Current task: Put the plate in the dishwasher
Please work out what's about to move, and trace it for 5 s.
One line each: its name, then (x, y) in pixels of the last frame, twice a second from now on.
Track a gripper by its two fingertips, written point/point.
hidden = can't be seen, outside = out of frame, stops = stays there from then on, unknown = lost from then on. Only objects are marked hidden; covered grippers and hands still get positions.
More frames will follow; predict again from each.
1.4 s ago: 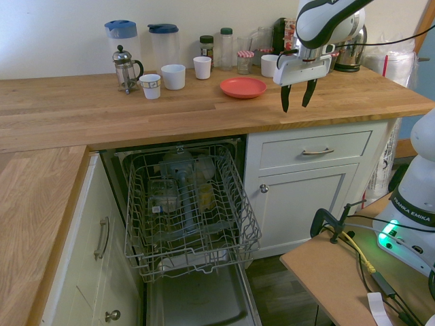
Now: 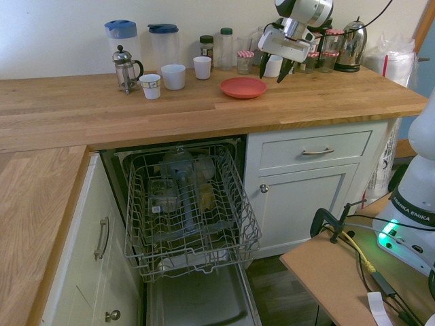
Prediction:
red plate: (243, 88) (243, 88) (243, 88) (242, 88) (242, 88) (240, 89) (240, 81) (227, 72) (202, 84) (189, 103) (184, 123)
robot gripper: (260, 78)/(278, 83) (254, 82)/(271, 86) (251, 84)/(267, 89) (252, 87)/(265, 89) (255, 87)/(263, 88) (258, 87)/(262, 87) (260, 78)/(262, 78) (248, 62)/(250, 61) (222, 66)/(225, 64) (202, 83)/(205, 80) (188, 102)/(191, 98)

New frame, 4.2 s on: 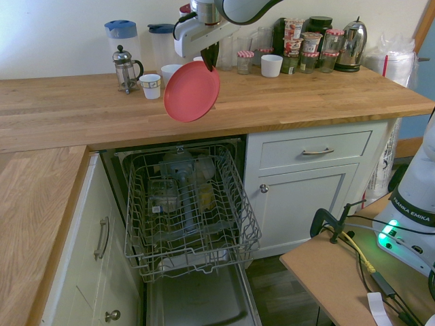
red plate: (192, 92) (187, 111) (181, 131) (177, 154) (172, 181) (171, 195) (172, 208) (174, 217) (176, 219) (177, 222) (178, 223)
robot gripper: (211, 71)/(213, 69) (197, 91)/(200, 87) (183, 110)/(186, 106) (173, 136)/(176, 132) (166, 166)/(168, 162) (163, 183)/(166, 179) (164, 197)/(167, 193) (166, 207)/(169, 200) (164, 213)/(168, 199) (162, 218)/(167, 199) (160, 223)/(167, 199)

